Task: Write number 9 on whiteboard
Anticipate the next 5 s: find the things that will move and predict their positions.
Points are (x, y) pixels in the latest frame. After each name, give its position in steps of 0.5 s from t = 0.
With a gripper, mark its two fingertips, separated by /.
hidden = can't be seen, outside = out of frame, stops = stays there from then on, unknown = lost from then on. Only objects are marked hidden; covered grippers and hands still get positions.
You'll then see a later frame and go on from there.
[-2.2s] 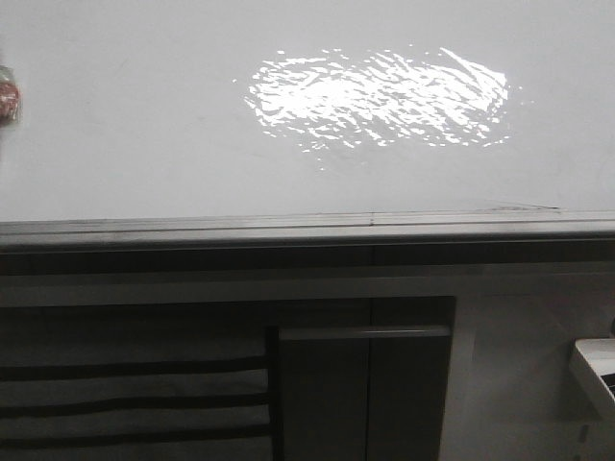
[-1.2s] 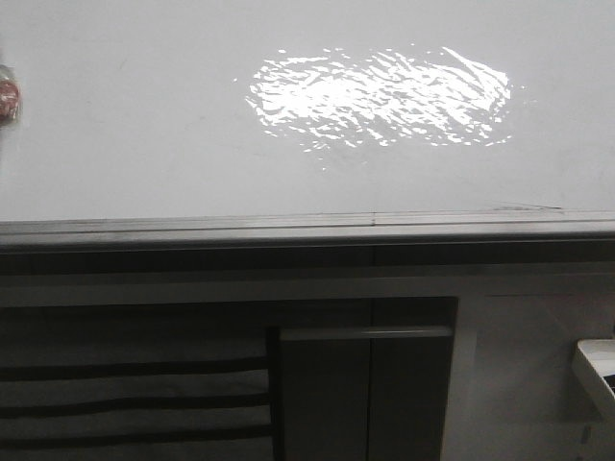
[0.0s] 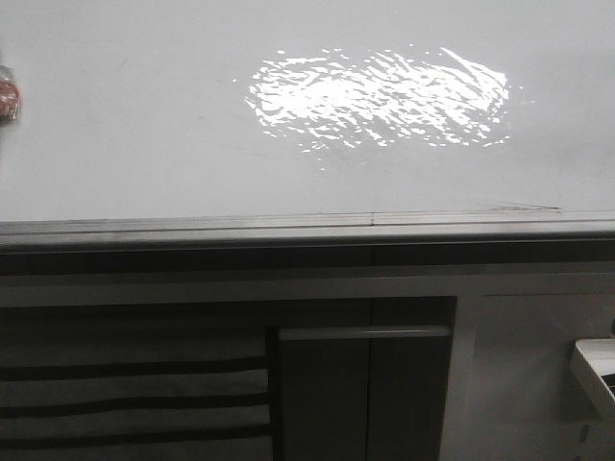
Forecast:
white marker with taped red magnet: (3, 92) (3, 92) (3, 92) (3, 92) (3, 92) (3, 86) (18, 61) (133, 60) (176, 58) (193, 55) (324, 37)
left gripper: outside outside outside outside (5, 136)/(0, 82) (4, 121)/(0, 77) (1, 104)/(0, 70) (73, 134)/(68, 74) (108, 141)/(102, 73) (128, 139)/(123, 70) outside
right gripper: outside outside outside outside outside outside outside (517, 19)/(538, 0) (406, 25)/(434, 16) (268, 33)/(303, 36) (369, 20)/(401, 23)

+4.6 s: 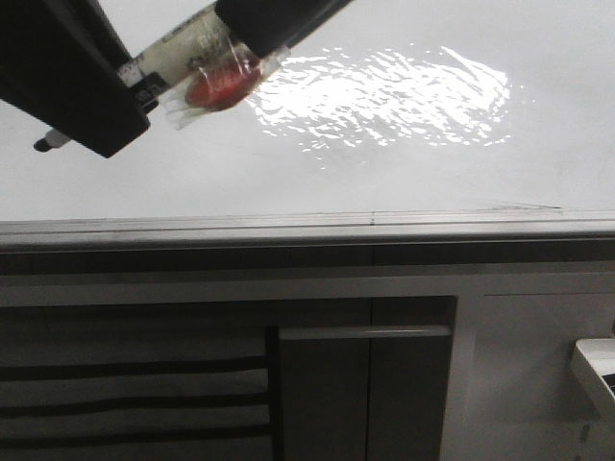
white marker with taped red magnet: (197, 54) (373, 30) (501, 37) (469, 35) (408, 69) (410, 58) (420, 39) (430, 20) (453, 63) (448, 58) (437, 59)
left gripper: (133, 138)/(128, 69) outside outside outside outside outside outside outside (298, 92)/(306, 36) (407, 133)/(394, 66) (397, 132)/(386, 69)
right gripper: (240, 35)/(277, 40) (419, 14)/(450, 17) (536, 20)/(567, 30) (489, 19)/(518, 30) (418, 54)/(448, 64) (430, 42)/(460, 49) (454, 22)/(483, 26) (478, 2)/(506, 3) (526, 42)/(552, 23) (519, 37)/(543, 17) (519, 37)/(543, 17)

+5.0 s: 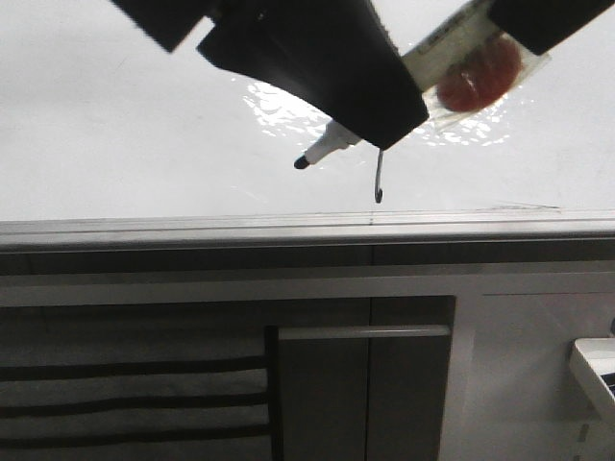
white marker with taped red magnet: (449, 59) (306, 65) (163, 72) (20, 79) (17, 81) (13, 84) stops
left gripper: (407, 133)/(396, 69) (277, 130)/(274, 65) (146, 127)/(151, 60) (15, 125)/(29, 56) outside outside outside outside outside outside outside

